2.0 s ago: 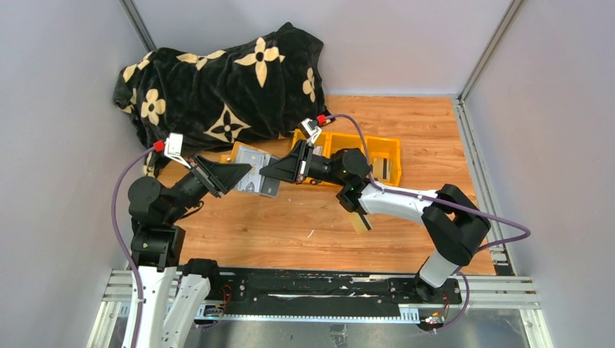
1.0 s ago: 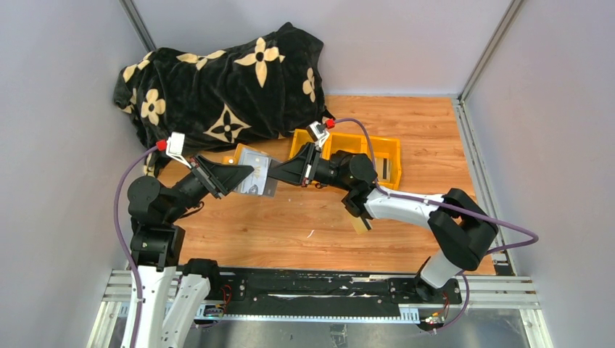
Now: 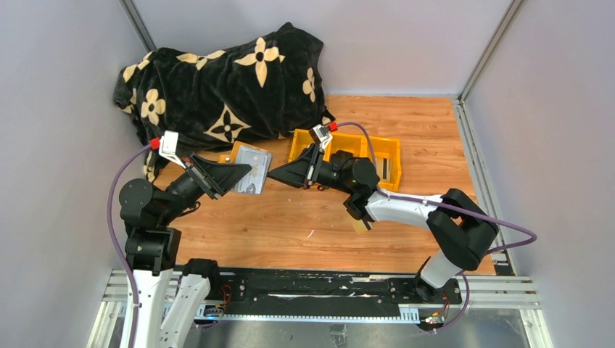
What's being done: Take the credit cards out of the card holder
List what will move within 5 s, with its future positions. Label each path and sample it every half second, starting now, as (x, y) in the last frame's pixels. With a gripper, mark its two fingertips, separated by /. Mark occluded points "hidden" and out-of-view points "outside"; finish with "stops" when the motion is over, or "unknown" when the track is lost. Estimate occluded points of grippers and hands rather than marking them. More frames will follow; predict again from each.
robot's right gripper: (270, 172)/(268, 173) (277, 174)/(274, 174) (267, 176)/(264, 176) (265, 176)/(262, 176) (257, 171)/(256, 171) (257, 171)/(257, 171) (260, 173)/(260, 173) (265, 175)/(265, 175) (269, 177)/(269, 177) (270, 173)/(267, 173) (261, 170)/(256, 170)

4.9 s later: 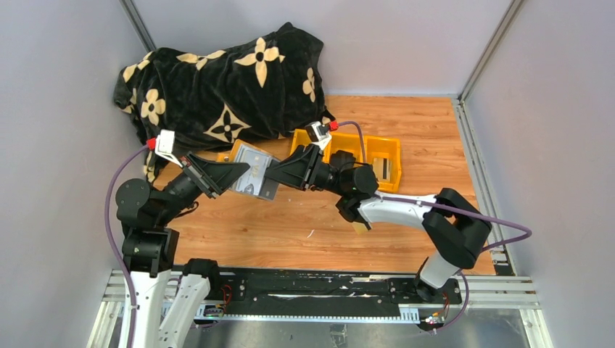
orange card holder with grey sleeves: (254, 170) (242, 162) (237, 161) (241, 166) (246, 171) (251, 177) (254, 181) (254, 179) (255, 178) (256, 179) (259, 181)
silver VIP card: (250, 171) (241, 162) (237, 161) (240, 164) (244, 168) (249, 175) (252, 179) stops
robot's left gripper: (248, 163)/(249, 163) (239, 153)/(240, 154) (236, 149)/(237, 150) (236, 148)/(237, 149) (242, 156)/(243, 156) (247, 162)/(247, 162) (248, 166)/(249, 166) (249, 168)/(249, 168) (246, 165)/(248, 165) (247, 166)/(248, 166) (250, 169)/(250, 169)
robot's right gripper: (265, 172)/(260, 172) (254, 168)/(248, 167) (249, 172)/(242, 170) (244, 170)/(242, 169) (247, 178)/(247, 178) (254, 184)/(254, 184) (258, 188)/(258, 188) (264, 192)/(264, 192) (274, 185)/(266, 180) (291, 170)/(289, 161) (281, 183)/(275, 168)

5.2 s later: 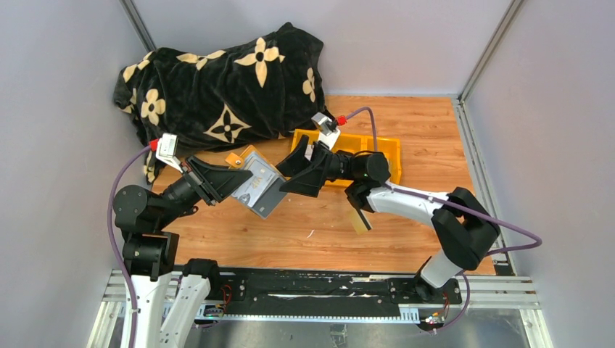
orange card holder with grey sleeves: (259, 182) (262, 185) (270, 196) (275, 200) (278, 199) (279, 197) (273, 188) (267, 178) stops
silver VIP card: (254, 180) (255, 183) (260, 197) (265, 201) (267, 200) (269, 198) (266, 190) (261, 180) stops
robot's left gripper: (250, 169)/(251, 170) (250, 170)/(251, 171) (260, 186)/(261, 187) (262, 194)/(263, 197) (264, 199)/(263, 201) (263, 199)/(263, 200) (263, 197)/(263, 198) (258, 181)/(259, 181) stops
robot's right gripper: (280, 186)/(270, 172) (275, 190)/(274, 189) (284, 197)/(283, 196) (290, 201)/(289, 199) (292, 197)/(291, 196) (294, 195)/(293, 193) (293, 193)/(289, 188) (305, 163)/(304, 150) (279, 180)/(279, 173) (274, 178)/(273, 173) (269, 175)/(269, 175)

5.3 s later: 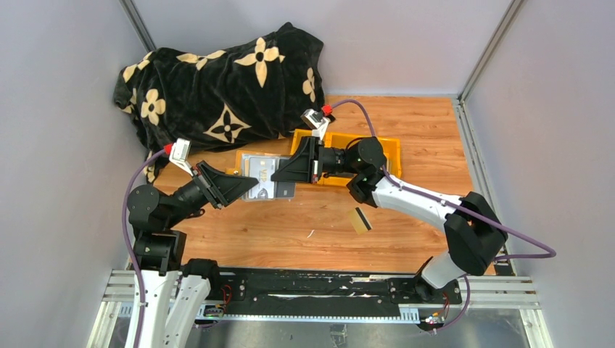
orange card holder with grey sleeves: (265, 176) (266, 178) (266, 179) (263, 176) (262, 174) (262, 176) (266, 177) (265, 178) (262, 175) (255, 168) (255, 166)
silver VIP card: (261, 178) (263, 181) (262, 180) (260, 178) (259, 175) (260, 178) (263, 179) (263, 179) (260, 176) (253, 170) (251, 168)
robot's left gripper: (256, 176)/(257, 177) (256, 177)/(257, 178) (255, 176)/(256, 176) (254, 174)/(255, 175) (252, 172)/(253, 172) (252, 172)/(253, 173) (253, 173)/(254, 174) (253, 173)/(253, 173) (251, 170)/(251, 170) (243, 164)/(244, 164) (242, 164)/(243, 164)
robot's right gripper: (271, 177)/(271, 177) (274, 180)/(274, 180) (280, 179)/(279, 178) (274, 182)/(272, 180) (268, 174)/(268, 174) (271, 177)/(271, 177) (275, 181)/(275, 181) (279, 183)/(277, 182) (272, 180)/(267, 179) (267, 171)/(262, 170) (263, 163)/(260, 163)

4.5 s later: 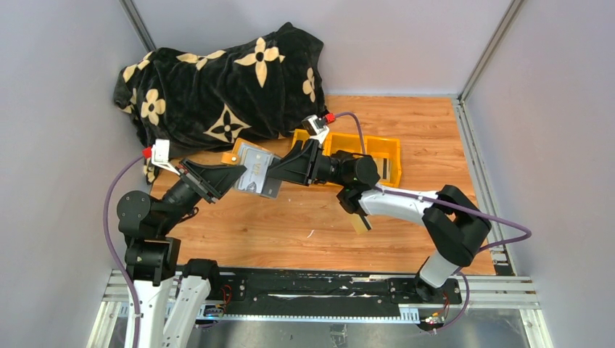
robot's left gripper: (244, 164)/(245, 165) (242, 163)/(243, 163) (250, 173)/(252, 174) (256, 181)/(256, 181) (254, 177)/(255, 177) (254, 177)/(254, 177) (254, 176)/(254, 176) (251, 172)/(251, 172) (253, 176)/(254, 177) stops
robot's right gripper: (267, 172)/(262, 171) (264, 164)/(259, 163) (261, 164)/(261, 164) (266, 170)/(264, 169) (266, 182)/(264, 177) (273, 171)/(272, 166) (264, 174)/(262, 172) (259, 166)/(259, 166) (263, 168)/(263, 168) (269, 166)/(269, 166) (276, 154)/(276, 154)

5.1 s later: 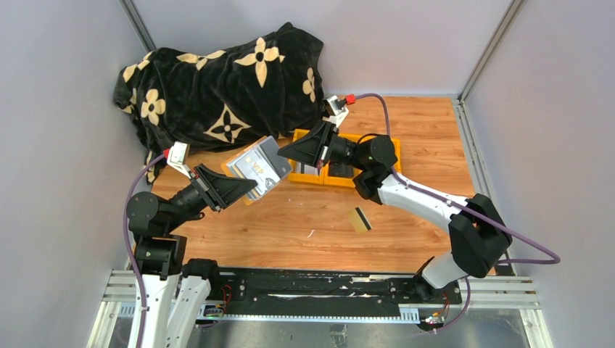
silver VIP card: (258, 171) (257, 170) (256, 168) (256, 169) (258, 170) (261, 170) (259, 168) (256, 166) (268, 159) (308, 135) (313, 145)
robot's right gripper: (278, 151)/(278, 151) (273, 167)/(270, 164) (266, 168)/(265, 166) (264, 167)/(264, 167) (267, 166)/(267, 166) (274, 163)/(274, 163) (273, 167)/(272, 166) (266, 168)/(263, 166) (268, 164)/(268, 164) (304, 137)/(304, 137) (323, 143)/(323, 143)

